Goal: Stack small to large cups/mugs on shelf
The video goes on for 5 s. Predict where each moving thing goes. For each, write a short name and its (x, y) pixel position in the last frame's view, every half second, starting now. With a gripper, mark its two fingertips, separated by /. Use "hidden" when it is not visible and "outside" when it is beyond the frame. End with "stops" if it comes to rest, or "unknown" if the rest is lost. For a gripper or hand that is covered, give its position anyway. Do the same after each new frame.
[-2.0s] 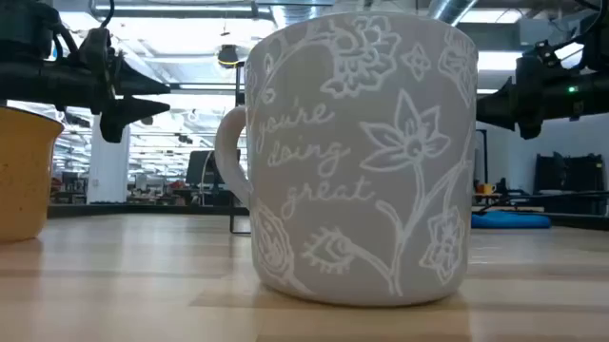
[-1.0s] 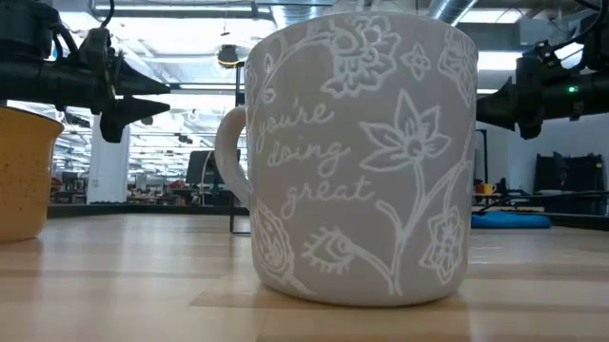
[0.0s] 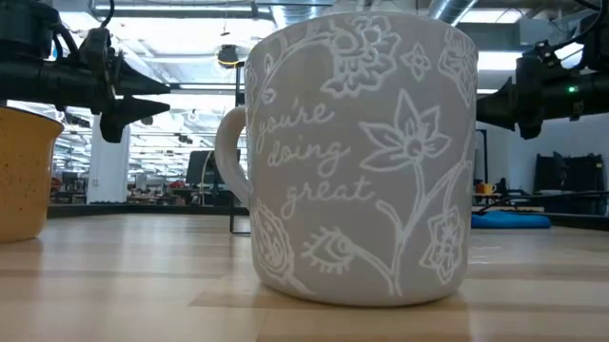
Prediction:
robot's right gripper: (466, 109)/(468, 115) (466, 109)/(468, 115) (466, 109)/(468, 115) (466, 109)/(468, 115) (466, 109)/(468, 115) (466, 109)/(468, 115) (466, 107)/(468, 114) (469, 79)/(470, 90) stops

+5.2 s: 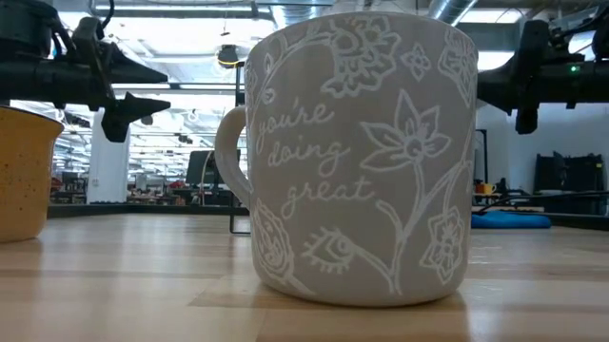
robot's left gripper: (170, 106)/(167, 82) (171, 72)/(161, 44) (145, 35)/(138, 4) (130, 15)/outside outside outside outside outside outside outside outside
robot's right gripper: (468, 81)/(469, 91) (468, 81)/(469, 91) (468, 81)/(469, 91) (468, 81)/(469, 91) (468, 82)/(469, 92) (471, 88)/(474, 97) (471, 88)/(474, 97) (471, 88)/(474, 97) (469, 102)/(473, 110) stops

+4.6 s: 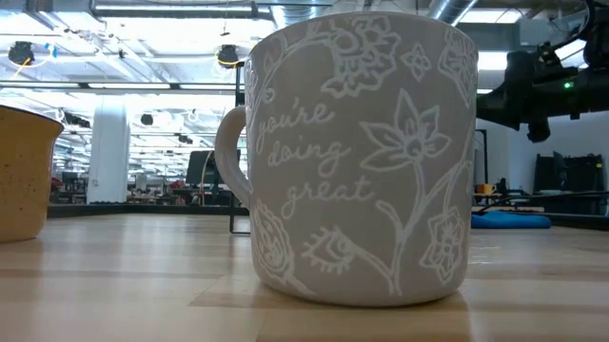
yellow speckled mug: (17, 175) (17, 175) (20, 175) (22, 175) (24, 175) (25, 175) (27, 175) (31, 176) (35, 177) (43, 176) (62, 174)
robot's left gripper: outside outside outside outside outside outside outside outside outside outside outside/(13, 150)

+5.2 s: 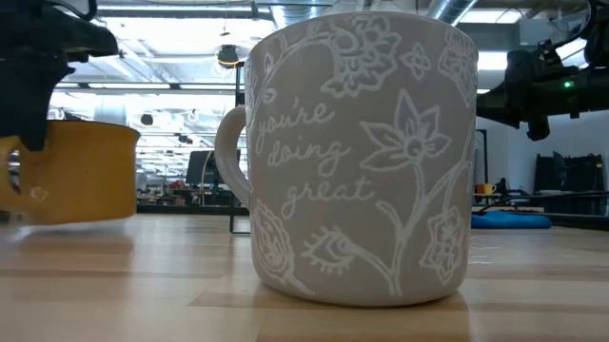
yellow speckled mug: (72, 173) (102, 160) (138, 124) (184, 94) (229, 66) (249, 62) (272, 72) hidden hidden hidden hidden
robot's left gripper: (16, 151)/(33, 150) (56, 140)/(72, 139) (105, 109)/(117, 106) (156, 82)/(165, 77) (202, 65)/(208, 59) (225, 66)/(230, 60) (249, 67)/(253, 62) (272, 78)/(275, 75) (274, 95)/(275, 92) (277, 102)/(278, 99) (275, 106)/(275, 105)

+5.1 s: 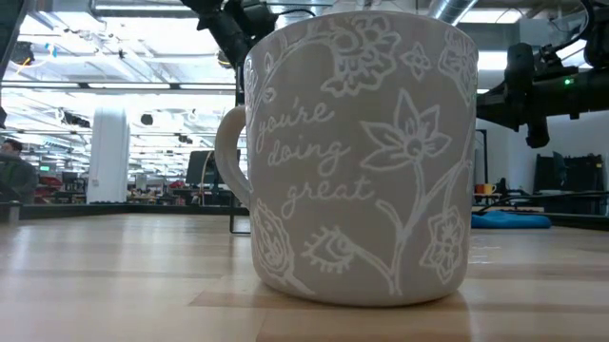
robot's left gripper: (276, 108)/(276, 107) (281, 111)/(281, 109) (284, 105)/(285, 103) (289, 102)/(289, 100) (282, 106)/(282, 104) (284, 109)/(284, 107) (285, 108)/(285, 107) (287, 107)/(286, 105) (289, 111)/(289, 110) stops

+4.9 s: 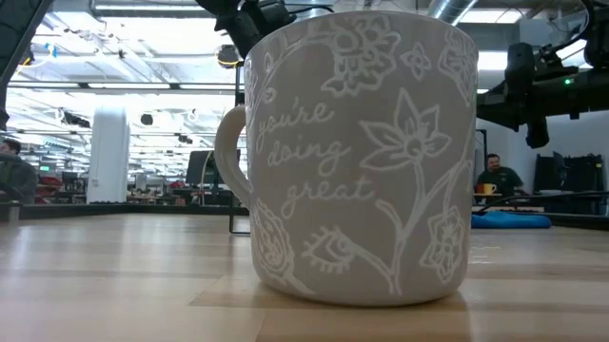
robot's left gripper: (291, 112)/(290, 111) (296, 109)/(295, 108) (296, 108)/(295, 108) (293, 110)/(294, 108) (285, 115)/(286, 113) (268, 121)/(269, 121) (252, 124)/(257, 117) (271, 69)/(277, 56) (251, 28)/(238, 2) outside (255, 42)/outside

